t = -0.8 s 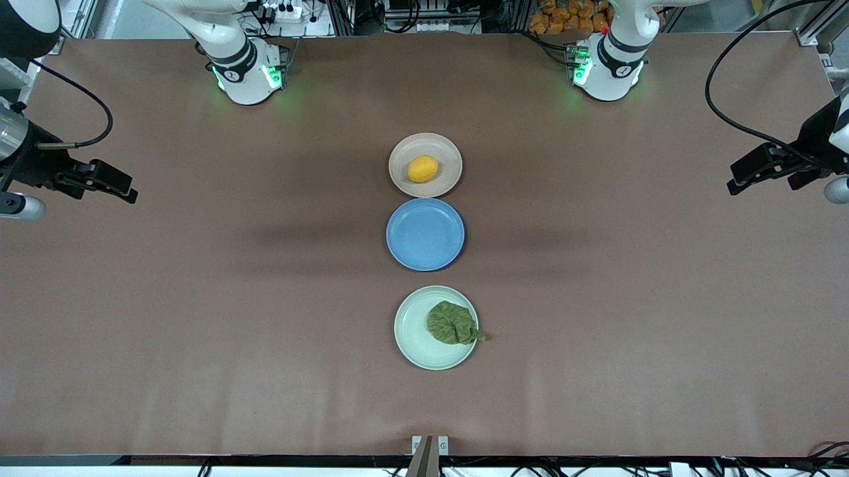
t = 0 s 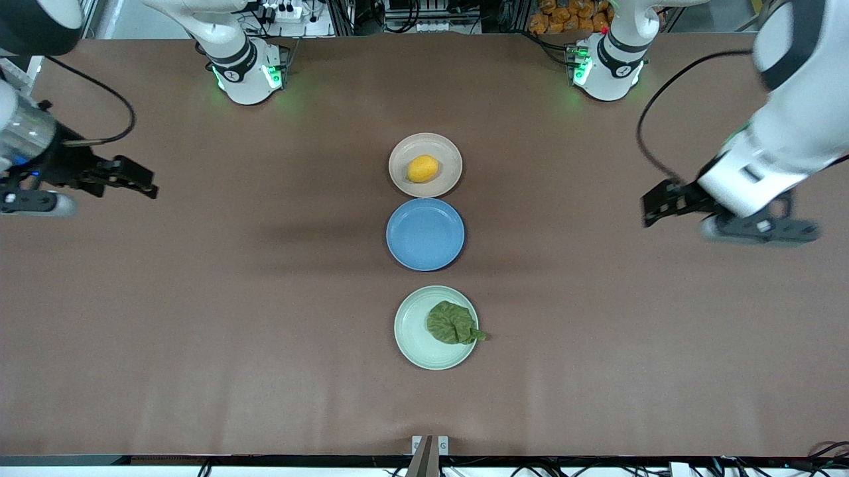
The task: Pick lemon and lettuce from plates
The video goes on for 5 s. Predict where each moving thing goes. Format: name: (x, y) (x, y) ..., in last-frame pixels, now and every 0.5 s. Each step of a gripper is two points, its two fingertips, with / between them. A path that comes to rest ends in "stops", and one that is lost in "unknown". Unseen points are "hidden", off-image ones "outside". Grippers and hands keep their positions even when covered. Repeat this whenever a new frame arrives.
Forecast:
green lettuce leaf: (454, 323) (454, 323) (454, 323) (454, 323) (454, 323) (454, 323) (456, 327) (459, 330) (480, 331) (556, 331) (615, 317)
robot's left gripper: (651, 222)/(705, 226) (561, 282)/(607, 293) (490, 307)/(531, 324) (444, 311)/(477, 334) (441, 312)/(470, 335) (439, 308)/(467, 332) (450, 318)/(469, 333) (459, 329)/(462, 332) (468, 317)/(468, 318) (587, 326)/(588, 326) (625, 304)/(626, 304)
robot's right gripper: (106, 193)/(154, 195) (222, 187)/(267, 191) (321, 183)/(362, 190) (379, 175)/(414, 186) (395, 173)/(424, 192) (412, 165)/(437, 185) (407, 161)/(432, 182) (409, 157)/(434, 177) (409, 158)/(433, 177) (411, 164)/(430, 177) (398, 166)/(420, 177)

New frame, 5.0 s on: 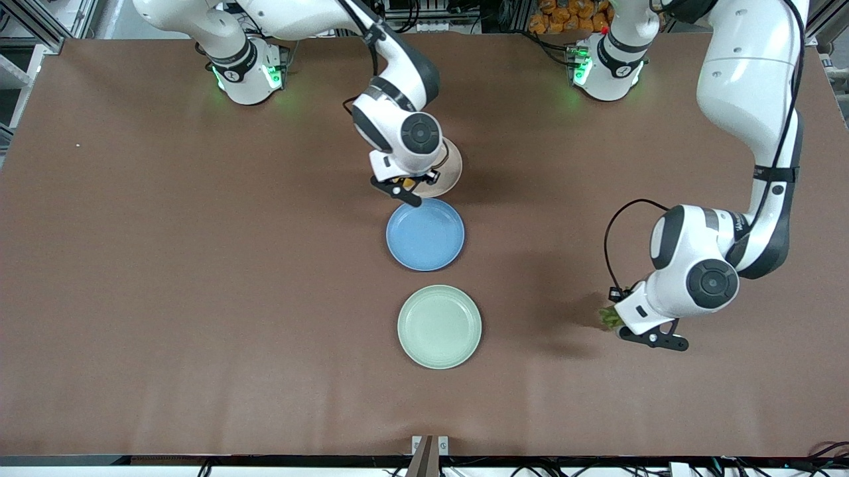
yellow lemon: (414, 176) (358, 205) (286, 233) (251, 247) stops
robot's left gripper: (626, 304)/(627, 304) (620, 300)/(636, 302) (624, 308)/(666, 314) (653, 293)/(704, 299) (686, 262)/(743, 262) (718, 236)/(777, 233) (737, 213)/(795, 208) (735, 203)/(794, 198) (733, 192)/(792, 188) stops
robot's right gripper: (397, 167)/(419, 178) (336, 208)/(362, 215) (259, 240)/(285, 243) (239, 250)/(263, 252) (228, 251)/(253, 252) (220, 251)/(254, 252) (183, 250)/(222, 251) (130, 233)/(177, 235) (95, 198)/(146, 201) (96, 194)/(147, 197) (87, 193)/(139, 196)

